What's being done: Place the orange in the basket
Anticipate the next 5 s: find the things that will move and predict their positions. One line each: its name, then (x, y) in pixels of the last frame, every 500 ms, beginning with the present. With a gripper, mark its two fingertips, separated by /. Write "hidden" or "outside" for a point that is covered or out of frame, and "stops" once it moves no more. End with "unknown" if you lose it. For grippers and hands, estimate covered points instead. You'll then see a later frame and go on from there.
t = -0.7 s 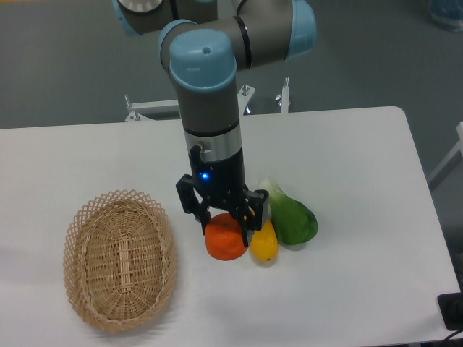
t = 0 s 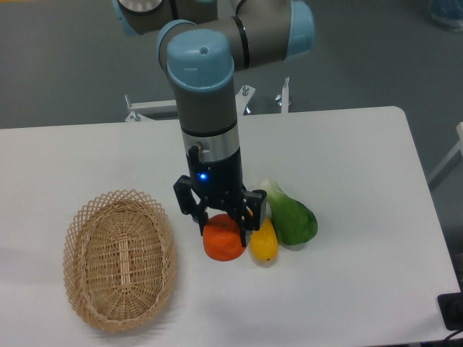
orange: (224, 239) (178, 247) (132, 255) (119, 261) (117, 262) (120, 265) (119, 268) stops
gripper: (245, 242)/(208, 233) (224, 245)/(186, 238) (152, 258)/(116, 251) (137, 265)/(104, 255) (134, 266)/(104, 255) (136, 269)/(107, 258) (134, 270)/(105, 258) (135, 271)/(103, 257) (133, 270)/(95, 255) (140, 268)/(100, 253) (146, 267)/(105, 253)

